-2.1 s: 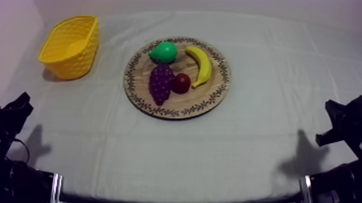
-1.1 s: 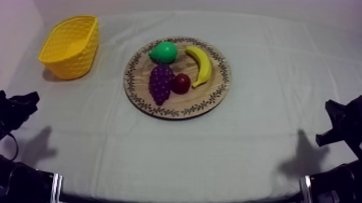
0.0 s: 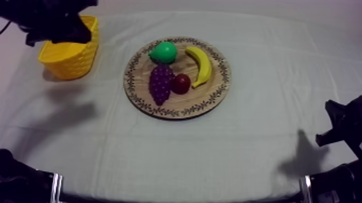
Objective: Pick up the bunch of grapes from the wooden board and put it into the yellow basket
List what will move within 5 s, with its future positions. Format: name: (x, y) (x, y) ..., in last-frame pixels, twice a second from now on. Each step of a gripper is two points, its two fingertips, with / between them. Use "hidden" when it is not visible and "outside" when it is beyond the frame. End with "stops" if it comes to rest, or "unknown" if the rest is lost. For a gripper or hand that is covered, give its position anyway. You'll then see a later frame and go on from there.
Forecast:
purple bunch of grapes: (161, 83) (161, 83) (161, 83) (161, 83) (161, 83) (161, 83) (161, 83) (161, 83) (161, 83) (159, 85) (156, 55)
small red apple: (180, 83) (180, 83) (180, 83) (180, 83) (180, 83) (180, 83) (180, 83) (180, 83) (180, 87) (178, 91) (178, 93)
robot's left gripper: (86, 41)/(86, 41) (122, 46)/(125, 46) (116, 45)/(143, 48) (126, 56)/(162, 63) (135, 59)/(170, 66) (144, 64)/(177, 71) (146, 65)/(178, 72) (144, 70)/(175, 76) (145, 75)/(176, 83) (149, 79)/(173, 86) (147, 57)/(171, 63)

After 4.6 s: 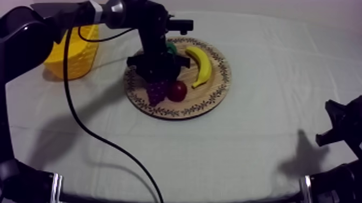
purple bunch of grapes: (158, 85) (156, 47) (126, 20) (94, 15) (72, 21) (62, 29) (70, 41) (74, 48) stops
robot's left gripper: (149, 79)/(172, 85) (146, 46)/(172, 51) (118, 16)/(145, 17) (60, 11)/(83, 8) (45, 19)/(65, 15) (56, 31)/(76, 28) (57, 39)/(83, 35) (50, 33)/(78, 28) (35, 28)/(60, 23) (18, 48)/(33, 45) (16, 75)/(21, 75)

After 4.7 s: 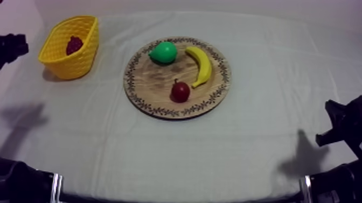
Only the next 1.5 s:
robot's left gripper: (13, 57)/(25, 55) (22, 88)/(23, 88) (28, 104)/(28, 104) unknown

